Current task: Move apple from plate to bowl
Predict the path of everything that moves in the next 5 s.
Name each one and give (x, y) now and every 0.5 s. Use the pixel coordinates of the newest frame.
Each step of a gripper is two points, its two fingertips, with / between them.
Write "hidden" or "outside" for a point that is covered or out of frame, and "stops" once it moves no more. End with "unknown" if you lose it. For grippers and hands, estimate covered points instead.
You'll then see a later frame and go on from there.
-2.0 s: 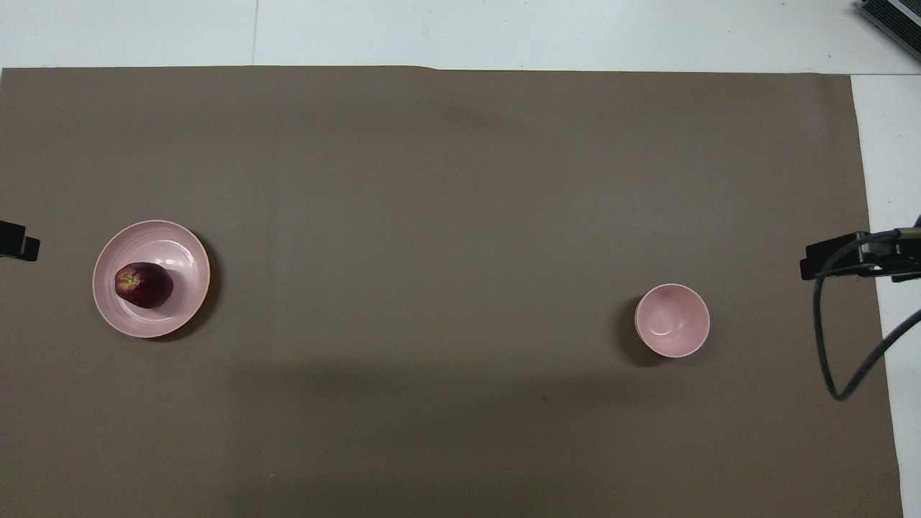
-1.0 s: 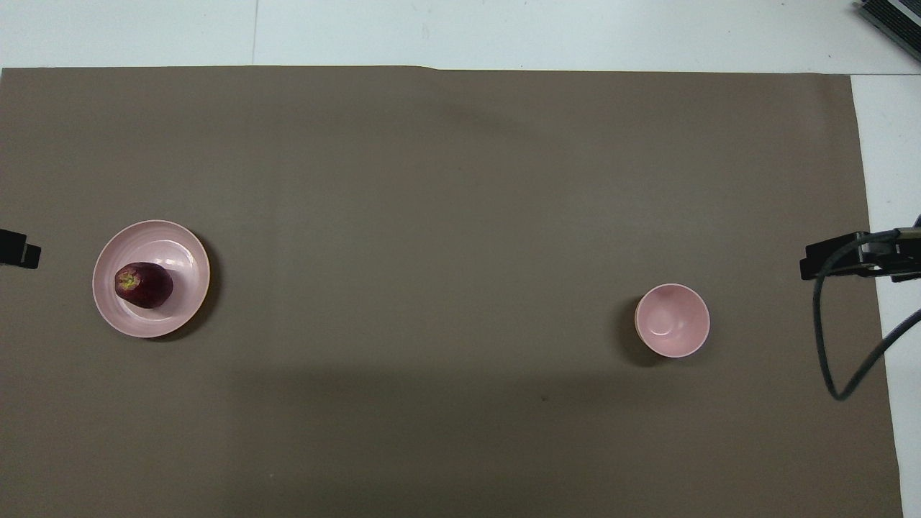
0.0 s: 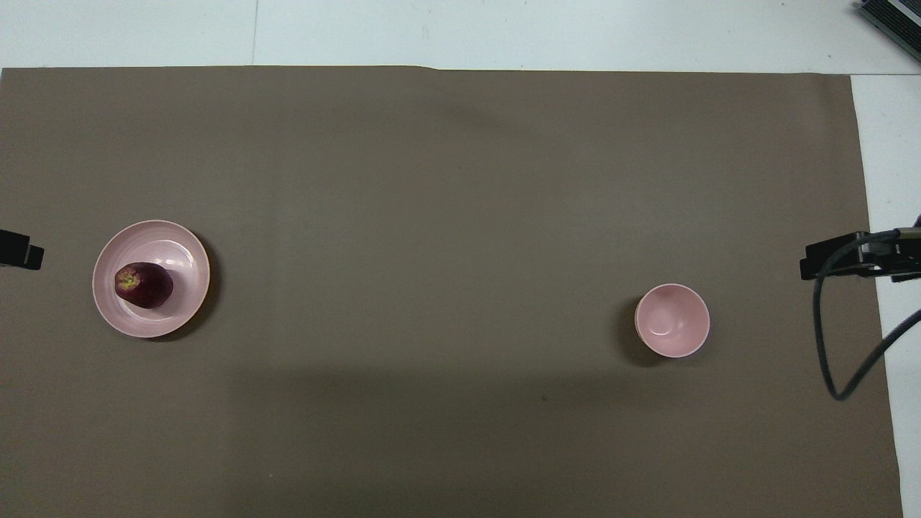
dark red apple: (144, 285) (144, 285) (144, 285) (144, 285) (144, 285) (145, 284) (145, 282) (158, 270) (191, 246) (251, 237) (338, 242)
robot's left gripper: (32, 256)/outside (38, 244)/outside (57, 248)/outside (118, 260)/(53, 249) (148, 271)/(91, 263) (162, 278)/(108, 272) (158, 279)/(124, 276) (154, 266)/(119, 262) (189, 231)/(156, 232) (256, 225)/(228, 231) (345, 231)/(319, 240)
robot's right gripper: (893, 271)/(808, 269) (893, 271)/(808, 270) (892, 272)/(808, 270) (893, 272)/(809, 270) (881, 284)/(797, 276) (782, 291)/(708, 270) (675, 295)/(613, 265) (592, 301)/(540, 263) (532, 306)/(490, 258) (476, 287)/(447, 232) (410, 279)/(389, 223)

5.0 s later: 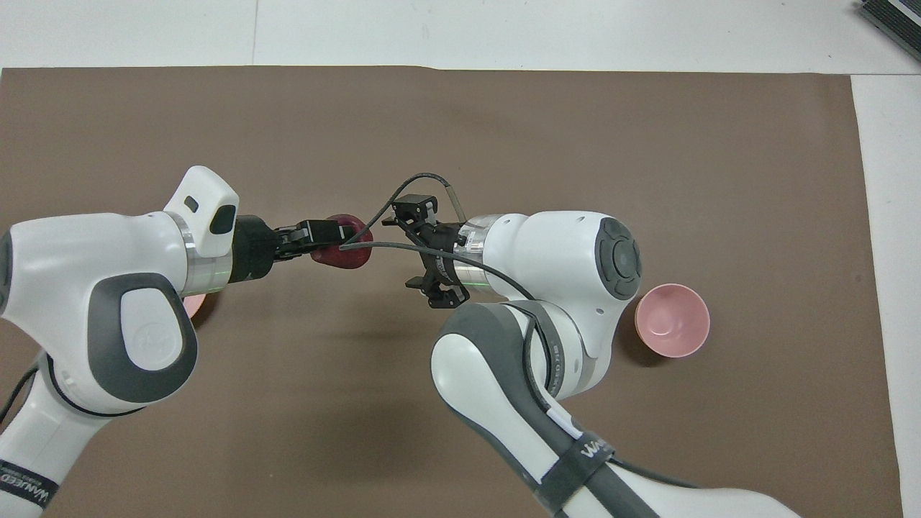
dark red apple: (341, 242) (367, 252) (370, 250) (370, 251) (380, 251) (426, 246) (527, 236) (581, 257) (634, 278) (677, 299) (669, 317)
robot's left gripper: (348, 231)/(322, 240) (374, 242)/(347, 252) (376, 237)/(350, 248) (376, 237)/(349, 248) (367, 228)/(323, 242) (266, 218)/(209, 218) (169, 207)/(94, 202) (90, 227)/(3, 218) (57, 236)/outside stops
robot's right gripper: (409, 278)/(388, 222) (393, 274)/(376, 216) (387, 270)/(373, 224) (386, 269)/(373, 225) (399, 270)/(384, 229) (475, 256)/(449, 218) (551, 232)/(513, 210) (642, 214)/(598, 212) (700, 232)/(658, 239) (694, 282)/(656, 289) (700, 283)/(649, 291)

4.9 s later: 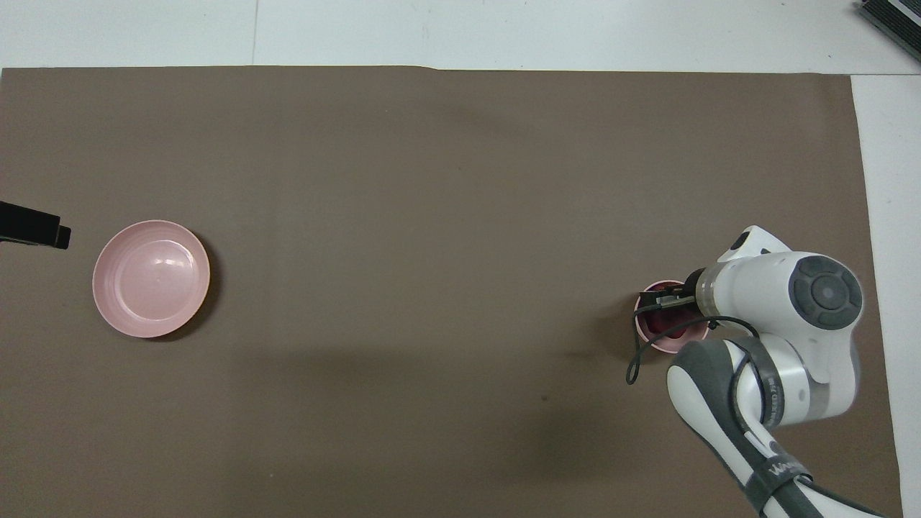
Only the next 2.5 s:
robot's right gripper: (691, 290)/(650, 297) (734, 253)/(675, 261) (808, 238)/(738, 238) (889, 265)/(805, 257) stops

